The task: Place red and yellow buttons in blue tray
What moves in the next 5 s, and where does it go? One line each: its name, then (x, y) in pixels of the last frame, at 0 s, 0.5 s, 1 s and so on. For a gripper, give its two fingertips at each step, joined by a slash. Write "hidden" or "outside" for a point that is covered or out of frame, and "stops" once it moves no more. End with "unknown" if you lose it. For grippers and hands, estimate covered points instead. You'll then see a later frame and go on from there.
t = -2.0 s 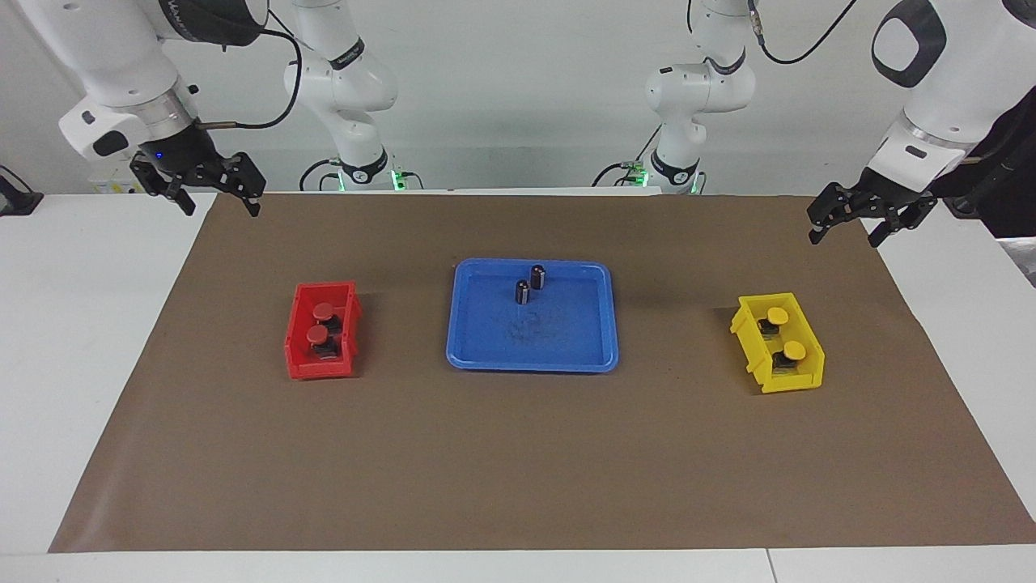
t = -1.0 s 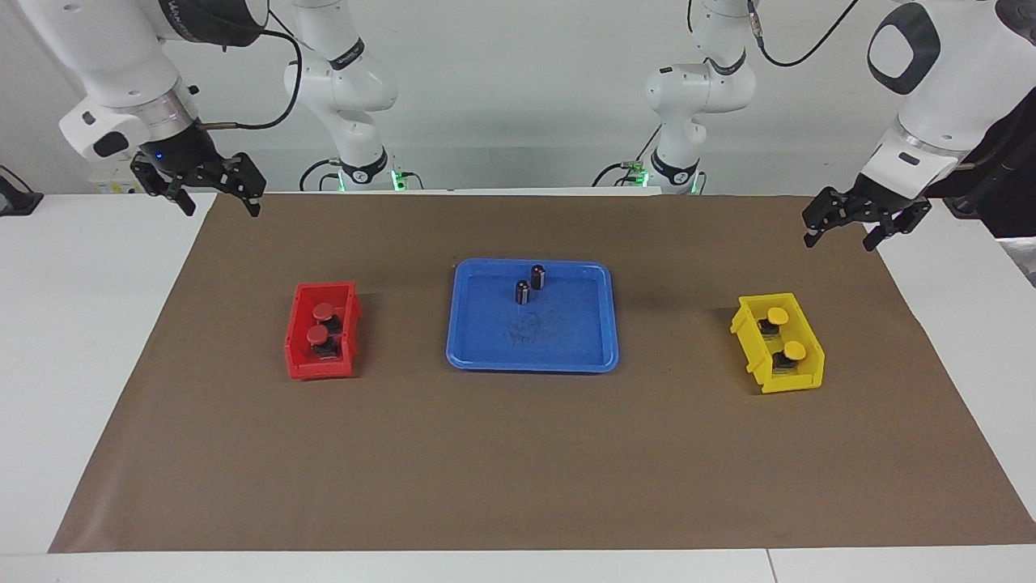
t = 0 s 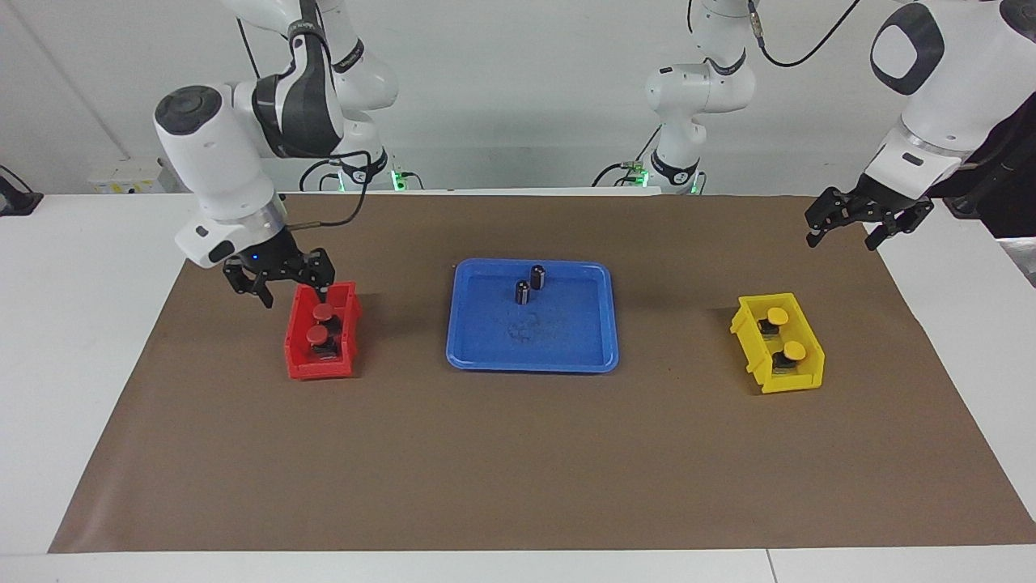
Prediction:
red push button: (321, 342) (321, 342) (321, 342) (319, 340) (374, 329) (481, 315) (510, 319) (522, 325) stops
robot's left gripper: (816, 243)/(870, 245) (816, 243)/(870, 245) (816, 243)/(870, 245) (816, 243)/(870, 245) (816, 243)/(870, 245) (828, 257)/(881, 257) (795, 320)/(832, 319) (779, 352)/(808, 351) (783, 355)/(812, 354) (784, 357)/(813, 355) (790, 360)/(809, 358)
robot's right gripper: (271, 303)/(321, 299) (294, 343)/(331, 340) (303, 344)/(336, 341) (311, 344)/(333, 342) (297, 328)/(317, 325) (458, 319)/(478, 319) (508, 324)/(526, 325) (513, 330)/(532, 331) (514, 329)/(540, 330) (465, 328)/(510, 331) (295, 303)/(347, 303)

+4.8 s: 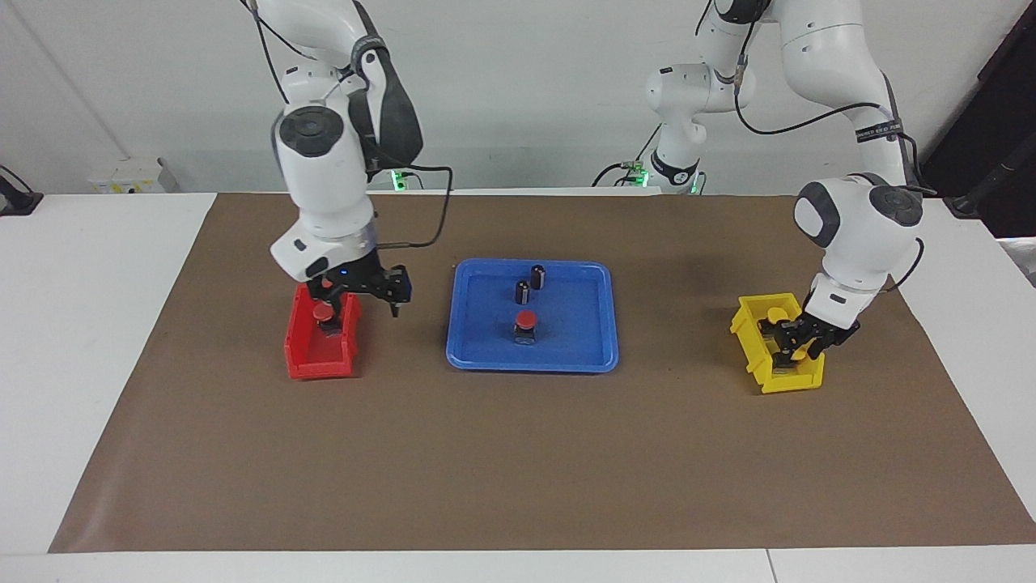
red push button: (327, 317) (327, 317) (327, 317) (327, 317) (322, 312) (321, 305) (418, 310) (475, 323) (483, 328) stops
yellow push button: (790, 355) (814, 332) (697, 326) (582, 324) (568, 324) stops
robot's left gripper: (786, 360)/(812, 357) (823, 337)/(845, 334) (638, 337)/(658, 331) (575, 326)/(594, 321) (556, 330)/(574, 325) (556, 326)/(598, 313) (697, 300)/(747, 296) (791, 288)/(840, 287) (778, 320)/(816, 318) (765, 323)/(797, 321) (766, 323)/(797, 321)
robot's right gripper: (340, 312)/(392, 313) (286, 310)/(330, 308) (298, 315)/(336, 313) (304, 318)/(338, 315) (313, 318)/(335, 316) (302, 305)/(324, 302) (410, 309)/(432, 307) (469, 326)/(489, 325) (477, 327)/(497, 326) (469, 328)/(500, 327) (356, 295)/(410, 300)

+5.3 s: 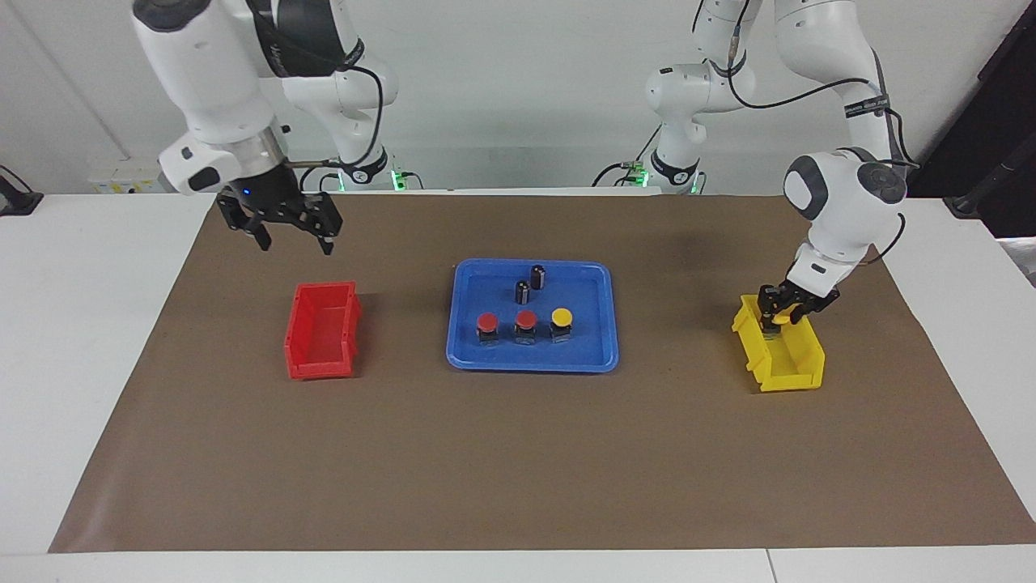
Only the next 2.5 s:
yellow push button: (775, 322) (771, 315) (725, 302) (643, 301) (599, 308) (592, 314)
robot's left gripper: (765, 323)/(795, 322) (796, 310)/(816, 308) (735, 304)/(756, 301) (623, 300)/(643, 297) (583, 309)/(601, 307) (586, 316)/(606, 313)
robot's right gripper: (278, 252)/(335, 256) (185, 213)/(244, 215) (174, 213)/(232, 216) stops

